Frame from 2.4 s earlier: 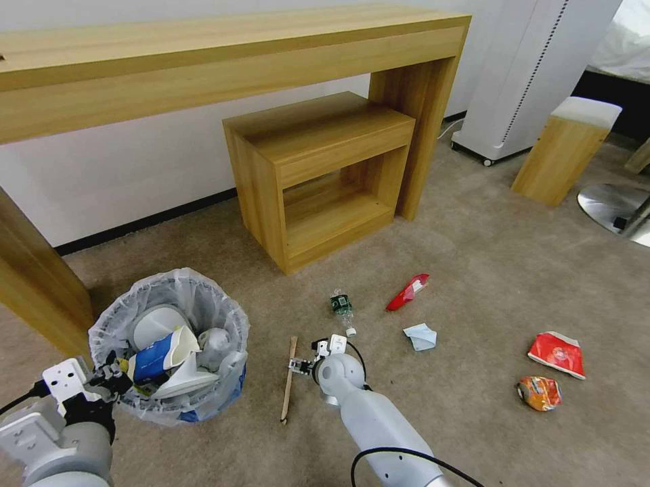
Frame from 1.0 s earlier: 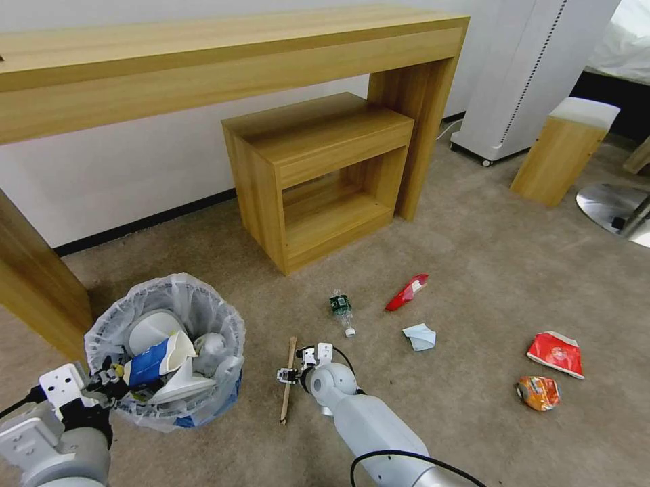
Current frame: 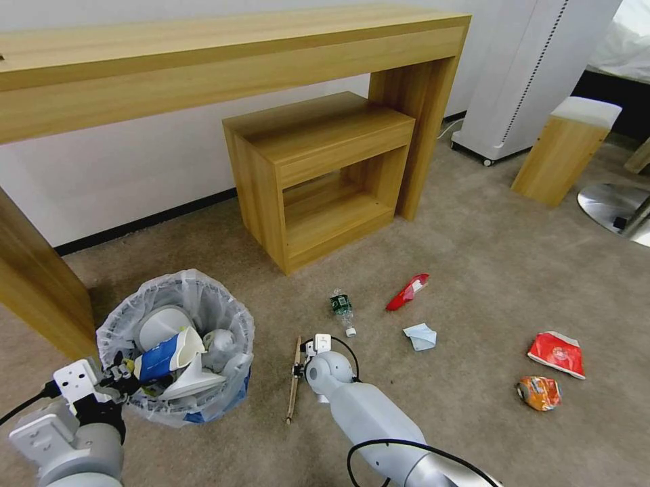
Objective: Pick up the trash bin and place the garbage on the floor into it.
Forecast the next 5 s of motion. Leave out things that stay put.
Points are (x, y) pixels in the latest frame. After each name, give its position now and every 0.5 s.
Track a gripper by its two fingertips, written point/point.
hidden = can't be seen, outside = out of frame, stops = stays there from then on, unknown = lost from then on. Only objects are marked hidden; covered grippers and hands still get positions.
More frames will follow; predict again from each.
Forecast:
blue trash bin with plastic liner: (176, 347) (176, 347) (177, 347) (178, 347) (179, 347) (180, 346) (180, 345) (181, 345) (180, 350) (182, 351) (184, 336)
long brown paper wrapper: (295, 379) (295, 379) (295, 379) (295, 379) (295, 379) (295, 379) (295, 379) (295, 379) (290, 377) (271, 363) (298, 315)
robot's left gripper: (120, 356)/(121, 355) (123, 354)/(123, 354) (122, 355)/(122, 355) (121, 355)/(122, 355) (124, 354)/(124, 354) (125, 353)/(125, 353) (125, 353)/(125, 352) (125, 353)/(126, 353) (126, 359)/(126, 359) (127, 359)/(128, 359) (131, 346)/(131, 346)
robot's right gripper: (310, 369)/(297, 369) (300, 367)/(291, 367) (308, 365)/(285, 366) (301, 362)/(296, 362) (297, 362)/(297, 362) (276, 360)/(276, 360) (301, 363)/(285, 365) (304, 364)/(287, 365) (296, 372)/(296, 372) (273, 354)/(273, 354) (300, 304)/(299, 304)

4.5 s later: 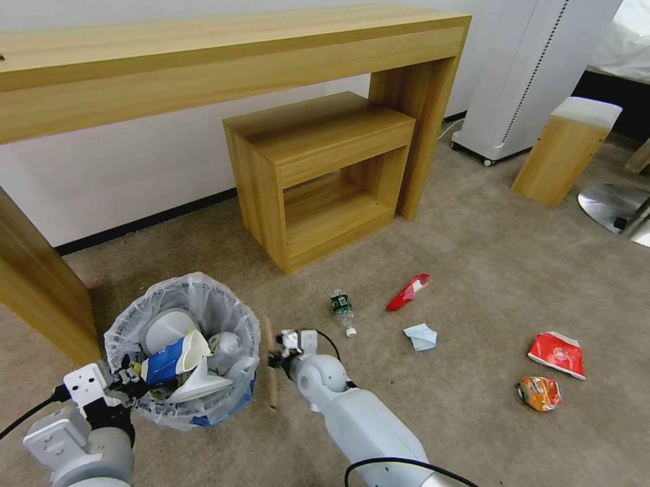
blue trash bin with plastic liner: (182, 351) (184, 336) (213, 357) (227, 359) (225, 358) (223, 352) (217, 352) (210, 351) (201, 343) (192, 326) (193, 329)
long brown paper wrapper: (271, 363) (298, 315) (276, 241) (215, 285) (213, 278) (226, 301) (220, 298) (214, 295) (207, 286) (222, 274) (242, 318)
clear plastic bottle with green label: (342, 310) (342, 310) (342, 310) (342, 310) (342, 310) (342, 310) (342, 310) (342, 310) (342, 310) (342, 310) (328, 310)
light blue face mask: (420, 337) (420, 337) (420, 337) (420, 337) (420, 337) (420, 337) (420, 337) (420, 337) (420, 337) (420, 337) (407, 332)
robot's left gripper: (127, 359)/(128, 359) (131, 346)/(131, 346) (167, 364)/(168, 363) (174, 361)/(174, 360) (172, 358)/(172, 358) (170, 355)/(171, 355) (165, 350)/(166, 350) (159, 359)/(160, 359) (146, 349)/(147, 349) (136, 332)/(137, 332) (139, 335)/(139, 335)
robot's right gripper: (273, 354)/(273, 354) (300, 304)/(299, 304) (268, 246)/(268, 246) (222, 293)/(222, 293) (225, 285)/(225, 285) (235, 284)/(227, 307) (267, 257)/(242, 306) (444, 199)/(399, 206) (567, 218)/(502, 221) (589, 225)/(521, 223) (594, 227)/(525, 226)

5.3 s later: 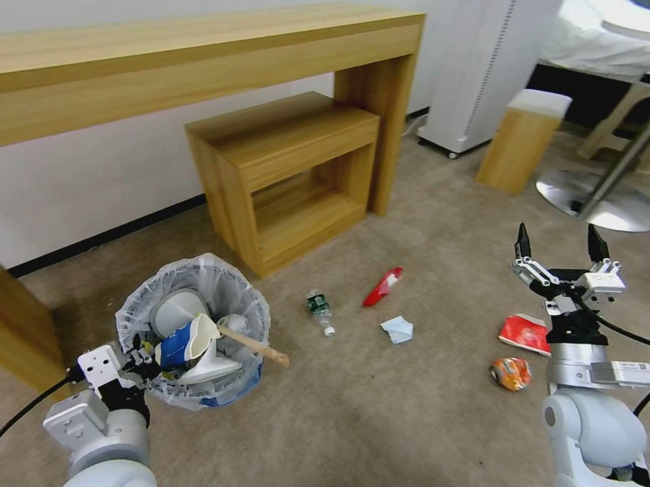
blue trash bin with plastic liner: (193, 332) (191, 332) (194, 330) (173, 332) (157, 334) stops
long brown paper wrapper: (254, 345) (252, 344) (255, 343) (236, 343) (222, 342) (224, 344) stops
clear plastic bottle with green label: (320, 310) (310, 312) (309, 334) (309, 361) (309, 366) (309, 366) (309, 366) (309, 366) (309, 366) (310, 363) (314, 354)
light blue face mask: (398, 329) (387, 328) (391, 350) (398, 380) stops
robot's left gripper: (138, 339)/(138, 338) (135, 339)/(136, 339) (141, 339)/(142, 338) (116, 341)/(117, 341) (94, 345)/(94, 345) (104, 347)/(104, 346) stops
robot's right gripper: (591, 228)/(522, 227) (575, 230)/(509, 231) (573, 232)/(508, 232) (536, 237)/(477, 239) (470, 263)/(426, 266) (379, 302)/(347, 297) (352, 317)/(323, 311) (323, 327)/(294, 318) (321, 356)/(290, 354) (328, 361)/(297, 362) (322, 365)/(306, 366)

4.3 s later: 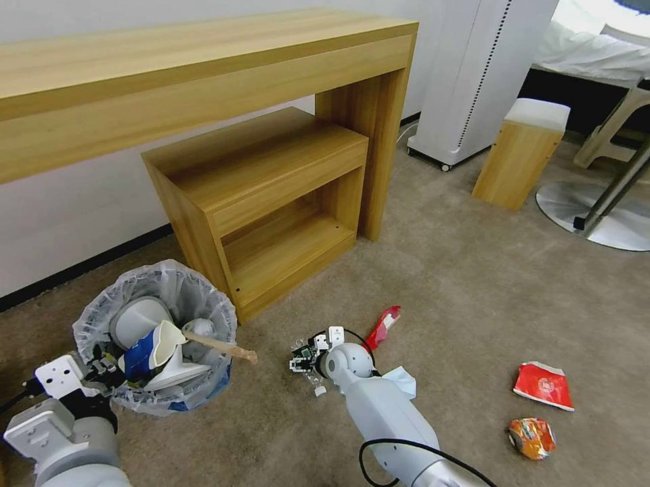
blue trash bin with plastic liner: (154, 338) (158, 338) (162, 338) (178, 343) (213, 357) (237, 365) (233, 360) (229, 355) (216, 346) (200, 336) (199, 339)
long brown paper wrapper: (221, 346) (225, 346) (228, 347) (241, 353) (270, 367) (291, 376) (290, 372) (284, 366) (272, 357) (258, 347) (257, 348)
clear plastic bottle with green label: (309, 366) (313, 358) (317, 349) (309, 328) (284, 286) (257, 277) (240, 307) (264, 325) (241, 319) (219, 310) (217, 311)
robot's left gripper: (97, 349)/(98, 349) (99, 347)/(99, 347) (100, 348)/(101, 348) (120, 353)/(121, 353) (149, 361)/(150, 361) (187, 367)/(187, 367) (182, 362)/(183, 362) (178, 361)/(179, 361) (170, 358)/(170, 358) (143, 341)/(143, 341) (148, 343)/(149, 343)
robot's right gripper: (324, 363)/(292, 364) (326, 362)/(303, 364) (311, 363)/(303, 364) (325, 317)/(321, 317) (295, 227)/(292, 230) (242, 288)/(239, 294) (232, 305)/(223, 321) (265, 291)/(246, 333) (356, 244)/(322, 264) (483, 275)/(440, 265) (466, 333)/(424, 321)

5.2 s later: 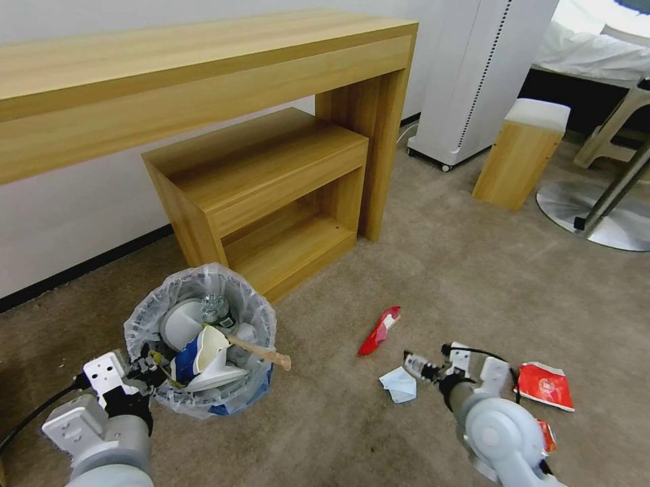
robot's right gripper: (446, 365)/(407, 349) (430, 379)/(394, 368) (423, 387)/(388, 375) (428, 391)/(394, 381) (424, 384)/(406, 381) (407, 380)/(397, 377) (412, 395)/(385, 381) (423, 404)/(394, 381) (424, 401)/(398, 382) (430, 406)/(400, 384) (423, 399)/(406, 388)

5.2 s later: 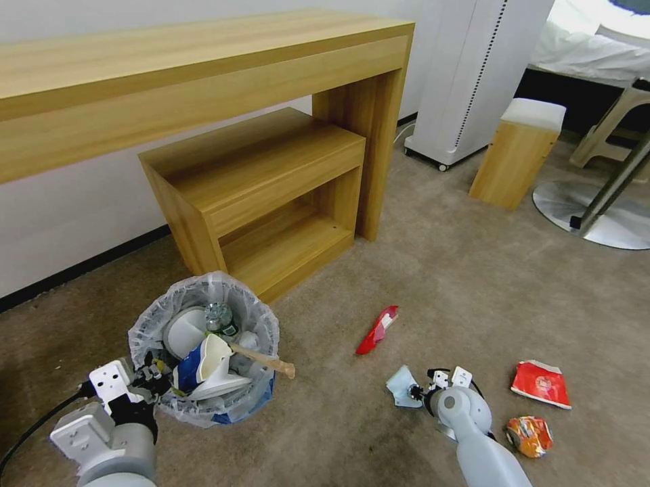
blue trash bin with plastic liner: (204, 349) (204, 350) (214, 350) (229, 348) (229, 348) (227, 353) (218, 354) (201, 334) (182, 325) (185, 324) (188, 322)
long brown paper wrapper: (263, 358) (262, 359) (272, 361) (285, 360) (285, 360) (284, 363) (276, 364) (261, 346) (245, 336) stops
clear plastic bottle with green label: (221, 322) (221, 323) (232, 324) (245, 320) (245, 321) (242, 325) (234, 328) (216, 307) (199, 298) (202, 297) (205, 296)
light blue face mask: (405, 387) (403, 385) (373, 277) (280, 280) (225, 303) (219, 327) (218, 359) (202, 340) (185, 333) (188, 332) (190, 331)
robot's left gripper: (150, 356)/(150, 356) (150, 357)/(150, 356) (163, 357)/(163, 357) (176, 353)/(176, 352) (175, 353)/(176, 353) (176, 358)/(176, 358) (165, 360)/(166, 359) (146, 340)/(147, 340) (128, 334)/(128, 333) (131, 332)/(131, 332) (134, 331)/(134, 331)
robot's right gripper: (421, 397)/(410, 390) (416, 379)/(415, 379) (380, 264)/(380, 264) (291, 273)/(291, 273) (237, 294)/(237, 294) (252, 282)/(241, 297) (341, 230)/(315, 245) (524, 221)/(469, 226) (629, 231)/(557, 230) (642, 236)/(567, 234) (630, 239)/(559, 238)

